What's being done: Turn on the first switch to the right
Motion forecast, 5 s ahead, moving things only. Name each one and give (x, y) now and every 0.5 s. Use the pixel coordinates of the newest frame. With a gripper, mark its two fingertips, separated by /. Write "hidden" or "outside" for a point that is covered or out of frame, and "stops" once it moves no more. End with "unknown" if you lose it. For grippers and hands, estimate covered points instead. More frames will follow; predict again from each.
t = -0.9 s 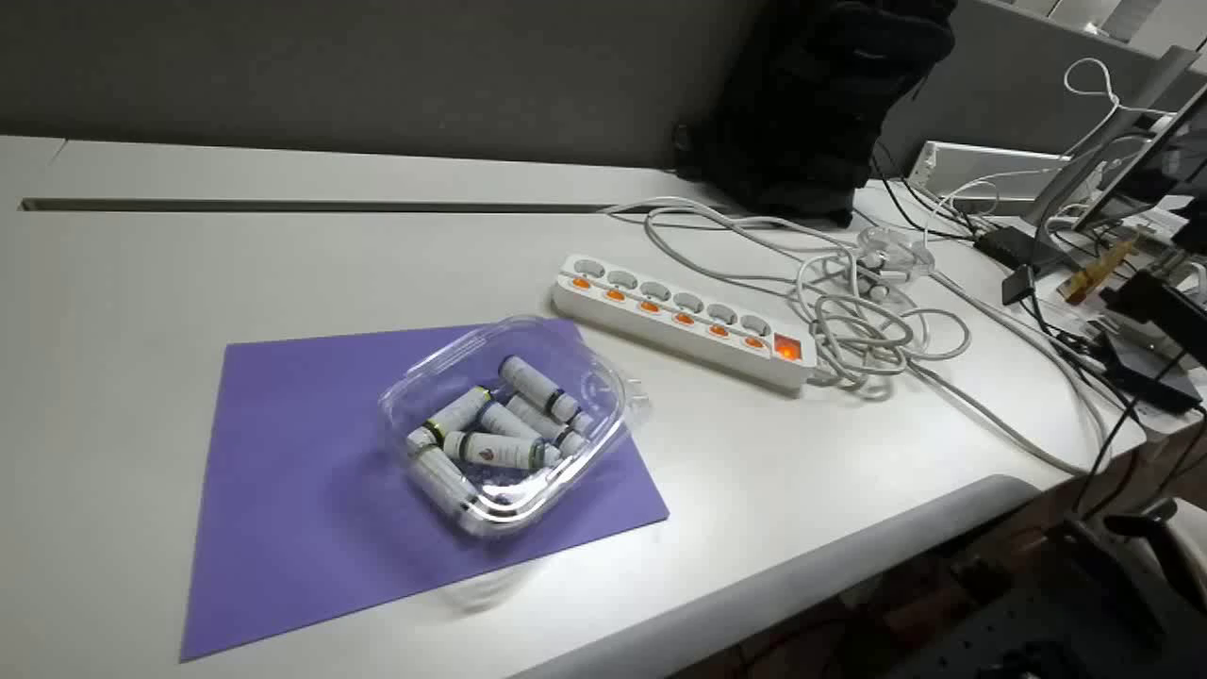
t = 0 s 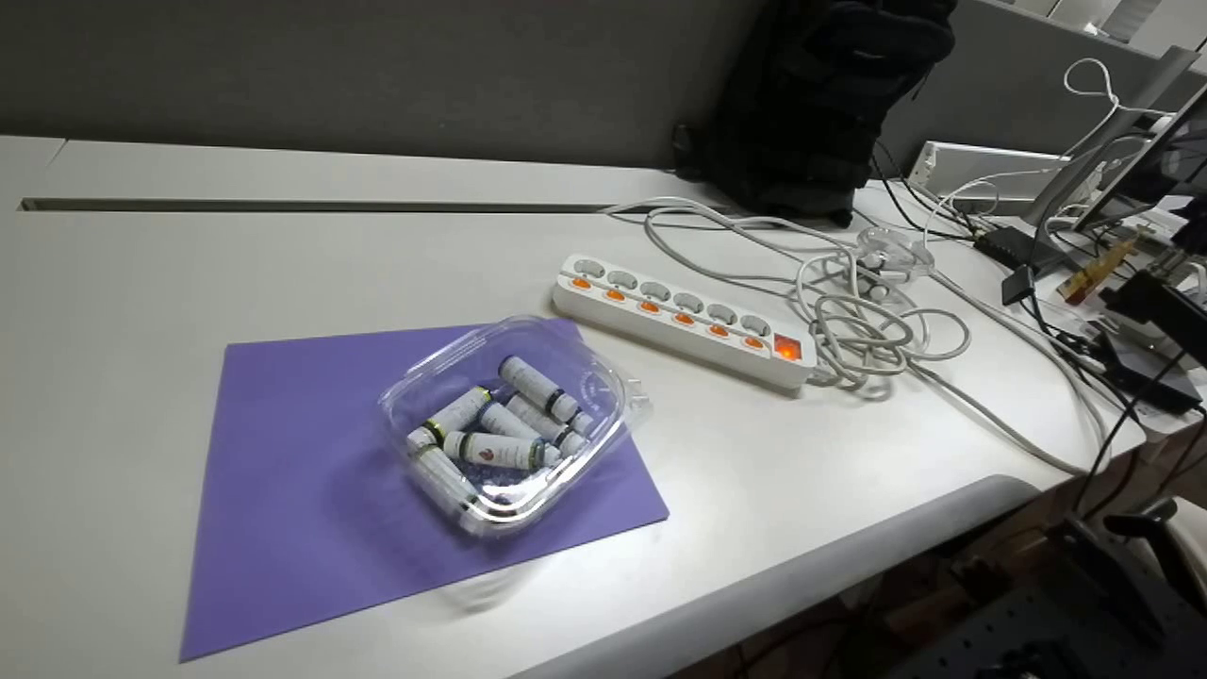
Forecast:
black robot gripper: outside outside outside (837, 113)/(848, 117) (803, 221)/(813, 224) (809, 240)/(820, 244) (799, 287)/(809, 291) (772, 320)/(782, 323) (739, 334)/(749, 336) (738, 329)/(747, 332) (736, 324)/(746, 328)

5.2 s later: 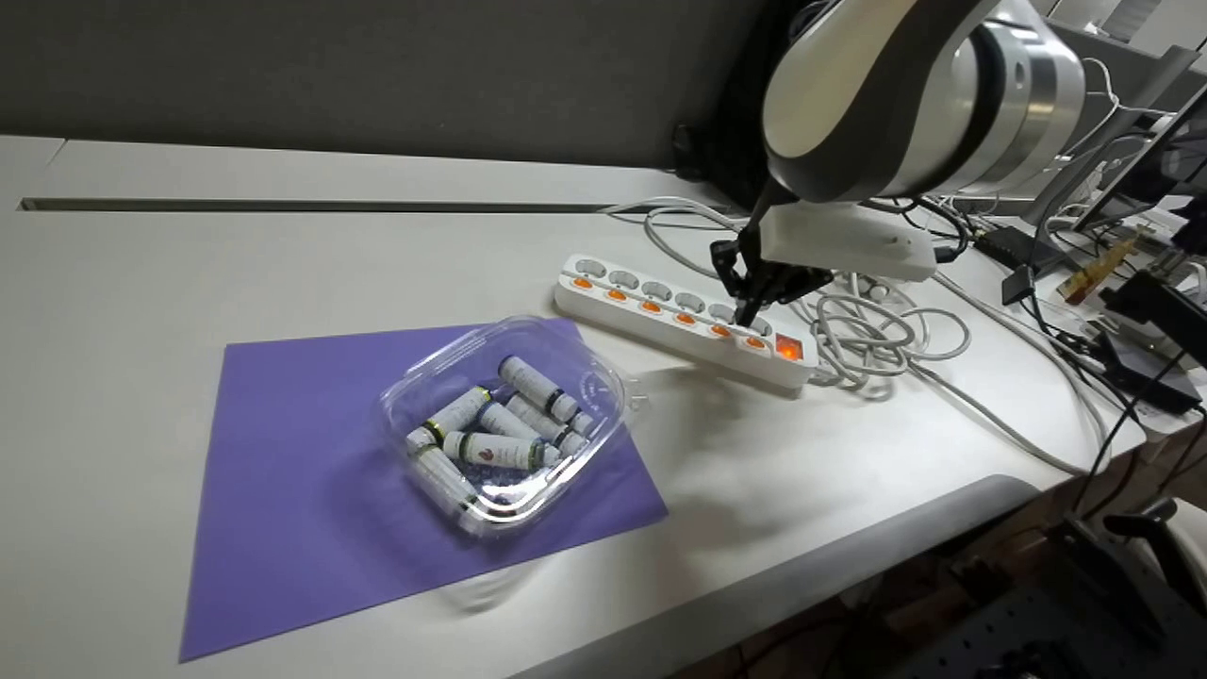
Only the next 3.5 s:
black robot gripper: (736, 323)/(745, 326) (750, 329)/(759, 332) (761, 336)/(771, 340) (755, 349)/(765, 351) stops

